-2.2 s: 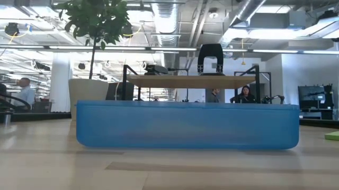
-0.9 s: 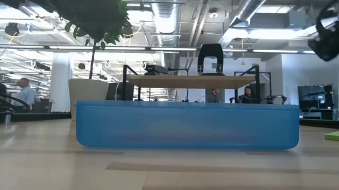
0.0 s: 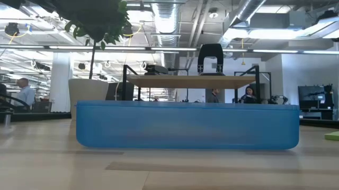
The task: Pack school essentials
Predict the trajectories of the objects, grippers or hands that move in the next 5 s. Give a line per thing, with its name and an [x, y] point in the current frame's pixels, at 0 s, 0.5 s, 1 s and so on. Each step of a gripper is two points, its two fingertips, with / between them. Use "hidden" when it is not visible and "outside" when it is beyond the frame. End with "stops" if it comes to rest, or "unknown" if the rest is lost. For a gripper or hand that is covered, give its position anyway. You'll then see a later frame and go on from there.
scissors with red and black handles: hidden hidden hidden hidden [195, 27] [185, 64] [173, 109] [164, 134] stops
green sticky note pad: [336, 136] [331, 136] stops
robot's left gripper: [123, 17]/[117, 10] [122, 18]/[118, 10] [122, 18]/[118, 10] [114, 5]/outside outside outside outside outside outside [55, 18]/[44, 7] [35, 25]/[21, 13]
robot's right gripper: outside outside outside [315, 75]/[316, 79] [215, 33]/[214, 38] [199, 79]/[197, 81] [206, 97]/[202, 100] [231, 81]/[224, 85] [259, 50]/[254, 59] [233, 20]/[228, 33] [211, 20]/[207, 30]

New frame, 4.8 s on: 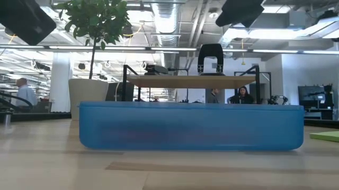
robot's left gripper: [36, 23]/[21, 11] [17, 36]/[1, 24] outside outside outside outside outside outside outside outside [39, 51]/[39, 51]
robot's right gripper: [220, 13]/[215, 26] [199, 17]/[196, 27] [196, 16]/[192, 25] [194, 13]/[190, 21] [192, 10]/[188, 19] [190, 7]/[187, 17] [189, 5]/[185, 15] [186, 1]/[183, 11] [186, 1]/[183, 11] [186, 1]/[183, 11] outside/[188, 8]

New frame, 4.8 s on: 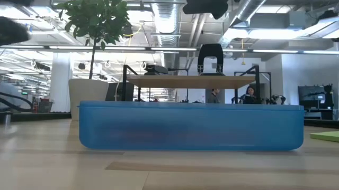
yellow and green crayon box: hidden hidden hidden hidden hidden hidden hidden hidden hidden [34, 123] [41, 123]
robot's left gripper: outside [119, 50]/[119, 50] [140, 76]/[138, 74] [127, 32]/[120, 25] [43, 37]/[30, 27] outside outside outside outside outside [8, 129]/[7, 130]
robot's right gripper: [186, 2]/[183, 11] outside [205, 3]/[204, 10] [204, 6]/[204, 13] [181, 10]/[181, 18] [122, 11]/[125, 20] [72, 40]/[78, 47] [57, 60]/[59, 61] [63, 65]/[64, 66] [76, 82]/[76, 82] [91, 95]/[91, 95]

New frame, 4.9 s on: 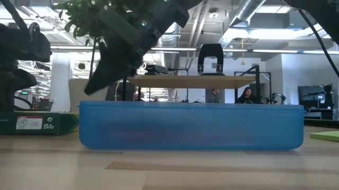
blue translucent pencil box: [191, 126] [203, 127] [213, 127] stops
scissors with red and black handles: [164, 134] [176, 134] [185, 135] stops
yellow and green crayon box: [41, 123] [42, 123] [44, 123] [53, 122] [66, 112] [78, 88] [93, 74] [111, 86] [122, 94] stops
robot's left gripper: [8, 129]/[8, 129] [6, 131]/[5, 131] [31, 127]/[31, 127] [39, 126]/[38, 126] [44, 113]/[44, 113] [59, 87]/[58, 87] [86, 58]/[85, 58] [121, 56]/[121, 56] [124, 21]/[124, 21] [93, 6]/[93, 6] [92, 21]/[87, 17]
robot's right gripper: [87, 92]/[87, 92] [93, 104]/[93, 104] [92, 121]/[92, 121] [88, 119]/[89, 119] [92, 115]/[92, 115] [97, 94]/[97, 94] [116, 92]/[116, 92] [154, 89]/[154, 89] [161, 62]/[161, 62] [172, 35]/[172, 35] [172, 43]/[172, 43]

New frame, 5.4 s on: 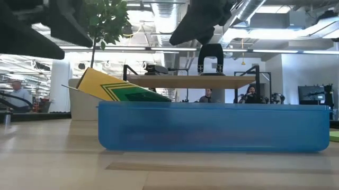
yellow and green crayon box: [122, 94] [122, 94] [122, 94] [122, 94] [127, 91] [144, 74] [169, 67] [179, 62] [184, 67] [182, 78] [181, 79]
robot's left gripper: [91, 45]/[67, 56] [89, 63]/[57, 102] [104, 68]/[82, 107] [120, 66]/[98, 104] [114, 76]/[105, 92] [124, 59]/[120, 66] [148, 59]/[145, 65] [157, 53]/[154, 59] [161, 60]/[157, 67] [165, 59]/[157, 71] [163, 59]/[158, 67]
robot's right gripper: [171, 40]/[171, 41] [170, 38]/[170, 39] [168, 36]/[168, 37] [168, 36]/[168, 37] [168, 36]/[168, 37] [172, 33]/[172, 34] [182, 6]/[182, 7] [182, 7]/[182, 8] [182, 7]/[181, 8] [182, 7]/[181, 8] [189, 15]/[188, 16]

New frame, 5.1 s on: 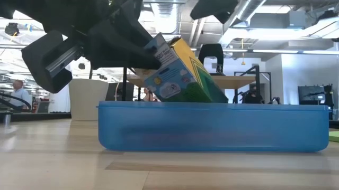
yellow and green crayon box: [181, 78] [203, 56] [206, 59] [195, 79] [186, 91] [177, 99] [174, 102] [172, 105] stops
robot's left gripper: [164, 58]/[160, 64] [177, 38]/[175, 42] [191, 36]/[188, 40] [184, 54]/[174, 68] [168, 63]/[151, 86] [149, 79]/[129, 100] [139, 65]/[122, 78] [125, 55]/[110, 58] [120, 17]/[113, 9] [125, 15]/[119, 7] [122, 23]/[116, 15]
robot's right gripper: [192, 15]/[192, 16] [222, 25]/[222, 27] [228, 29]/[227, 31] [225, 34]/[224, 35] [225, 33]/[224, 35] [224, 31]/[223, 34] [223, 30]/[222, 33] [217, 40]/[216, 43] [212, 48]/[212, 50] [204, 55]/[204, 57] [206, 53]/[206, 55]

